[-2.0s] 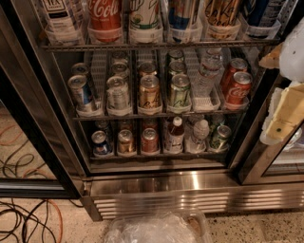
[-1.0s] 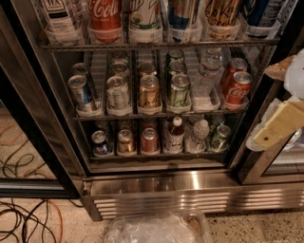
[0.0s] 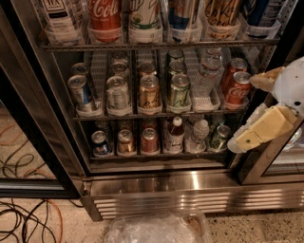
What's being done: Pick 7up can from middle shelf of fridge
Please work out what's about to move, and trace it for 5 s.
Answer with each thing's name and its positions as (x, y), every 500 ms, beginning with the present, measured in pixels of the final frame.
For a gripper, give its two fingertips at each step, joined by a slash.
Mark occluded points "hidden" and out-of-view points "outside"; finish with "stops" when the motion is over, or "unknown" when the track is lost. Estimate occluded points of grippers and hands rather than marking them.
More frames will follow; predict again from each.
robot gripper: (230, 147)/(250, 80) (225, 146)/(247, 79) (206, 147)/(241, 83) (184, 147)/(230, 90) (158, 145)/(212, 98) (156, 144)/(211, 96) (155, 141)/(211, 97) (173, 142)/(230, 105) (175, 143)/(231, 107) (169, 143)/(226, 107) (157, 147)/(216, 110)

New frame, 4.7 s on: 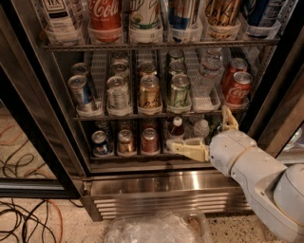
robot gripper: (167, 143)/(224, 107) (152, 149)/(212, 112) (137, 155)/(200, 116) (124, 163)/(185, 117) (110, 171)/(171, 119) (106, 172)/(165, 120) (101, 166)/(160, 118) (98, 159)/(157, 114) (94, 154)/(153, 111) (90, 150)/(150, 108) (90, 147)/(149, 108)

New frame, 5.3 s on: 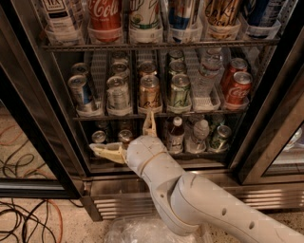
robot gripper: (90, 146)/(150, 109) (86, 140)/(144, 104) (87, 134)/(139, 103) (92, 129)/(134, 104) (96, 123)/(129, 105) (99, 118)/(130, 100) (101, 111)/(131, 93) (100, 107)/(131, 91) (99, 102)/(130, 88) (99, 98)/(130, 86) (101, 97)/(130, 86)

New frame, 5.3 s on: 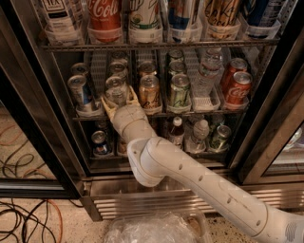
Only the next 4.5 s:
silver 7up can: (117, 93) (118, 93) (118, 93) (118, 89) (115, 84) (114, 82) (114, 84) (119, 92) (124, 99) (129, 105)
robot gripper: (103, 96)/(130, 86) (103, 96)/(129, 86) (104, 96)/(130, 86) (102, 93)/(129, 82) (99, 89)/(127, 77) (98, 89)/(125, 75) (99, 93)/(125, 76) (105, 103)/(130, 83) (110, 112)/(135, 90) (114, 119)/(140, 96)

